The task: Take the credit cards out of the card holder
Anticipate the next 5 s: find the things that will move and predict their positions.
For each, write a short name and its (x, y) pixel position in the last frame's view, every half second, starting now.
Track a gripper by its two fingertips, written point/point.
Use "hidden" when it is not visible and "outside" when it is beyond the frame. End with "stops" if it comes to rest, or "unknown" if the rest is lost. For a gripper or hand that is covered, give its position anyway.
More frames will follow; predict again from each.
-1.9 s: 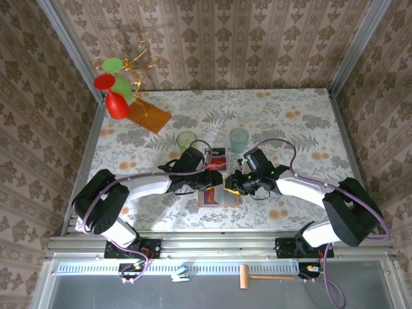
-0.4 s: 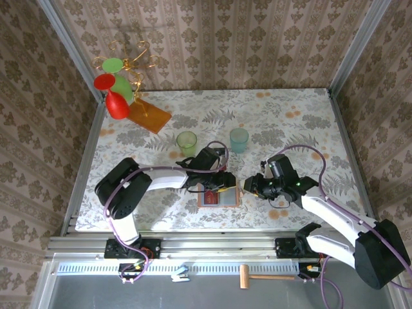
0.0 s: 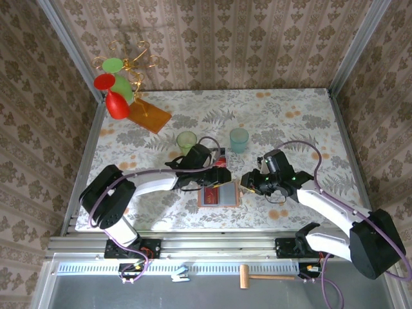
robot's left gripper: (225, 182)/(231, 179) (212, 186)/(218, 183) (208, 186)/(212, 185) (207, 189)/(209, 188) (205, 192)/(207, 191) stops
robot's right gripper: (240, 183)/(244, 186) (225, 185)/(229, 186) (217, 189)/(221, 190) (217, 191)/(219, 192) (214, 191)/(216, 191) stops

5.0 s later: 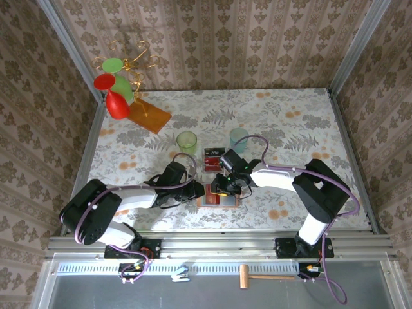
red credit card: (212, 194) (214, 194) (215, 194) (215, 194) (215, 194) (215, 195) (215, 195) (216, 195) (218, 194) (222, 191) (223, 182)
robot's right gripper: (213, 192)/(219, 193) (214, 191)/(220, 193) (215, 192)/(221, 193) (216, 188)/(221, 189) (219, 190)/(223, 191) (219, 191)/(223, 192) (219, 192)/(222, 193) (220, 192)/(222, 193) (223, 190)/(225, 191) (228, 189)/(228, 189) (226, 178)/(226, 178)

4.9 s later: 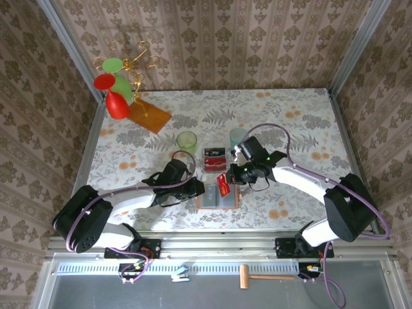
red credit card: (223, 185) (222, 173) (218, 162) (216, 159) (217, 160) stops
robot's left gripper: (203, 190)/(205, 190) (192, 182)/(195, 180) (182, 176)/(185, 174) (177, 173)/(180, 171) (176, 174)/(179, 172) (177, 175)/(180, 173) (187, 179)/(190, 177) (196, 188)/(199, 187) (198, 195)/(200, 195) stops
robot's right gripper: (227, 181)/(227, 181) (225, 172)/(225, 172) (218, 157)/(218, 157) (215, 153)/(215, 153) (217, 160)/(217, 160) (216, 160)/(217, 157) (216, 158)/(218, 155) (211, 173)/(214, 171) (218, 178)/(221, 178) (214, 184)/(218, 184) (208, 189)/(212, 190)

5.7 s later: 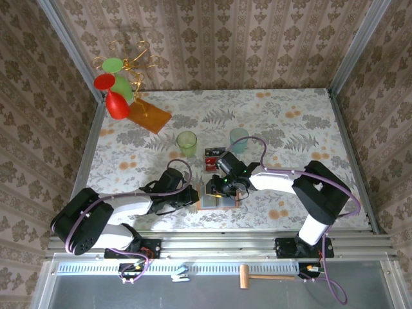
robot's left gripper: (198, 198)/(199, 198) (198, 198)/(199, 198) (199, 198)/(200, 198) (199, 195)/(201, 195) (204, 191)/(208, 189) (205, 195)/(210, 193) (211, 193)/(214, 192) (214, 189)/(217, 188) (221, 187)/(226, 185) (227, 190)/(233, 188) (228, 190)/(234, 187)
robot's right gripper: (208, 193)/(212, 194) (210, 195)/(215, 196) (213, 194)/(218, 195) (215, 194)/(220, 196) (215, 194)/(219, 195) (216, 193)/(220, 195) (216, 193)/(220, 195) (222, 188)/(227, 191) (232, 183)/(237, 186) (238, 185)/(243, 187) (238, 185)/(244, 188)

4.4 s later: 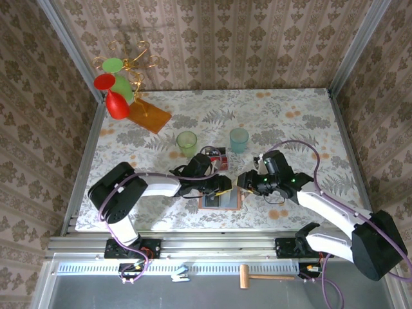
robot's left gripper: (227, 190)/(232, 187) (228, 190)/(234, 187) (227, 188)/(233, 185) (218, 189)/(223, 186) (208, 193)/(215, 191) (204, 198)/(211, 196) (204, 198)/(211, 196) (207, 194)/(210, 193) (207, 194)/(210, 193) (205, 197)/(208, 196) (202, 198)/(205, 197)
robot's right gripper: (237, 183)/(242, 186) (238, 185)/(244, 188) (237, 184)/(243, 187) (230, 189)/(234, 191) (218, 191)/(222, 192) (215, 194)/(219, 195) (216, 194)/(220, 196) (216, 194)/(219, 195) (216, 196)/(220, 197) (217, 195)/(222, 196) (220, 195)/(225, 196)

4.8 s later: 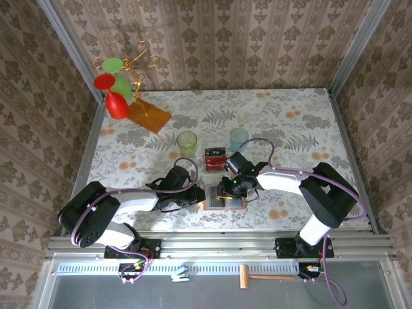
robot's left gripper: (203, 198)/(205, 197) (202, 198)/(205, 197) (210, 194)/(213, 193) (208, 197)/(211, 197) (202, 197)/(204, 197) (204, 193)/(206, 192) (206, 195)/(207, 194) stops

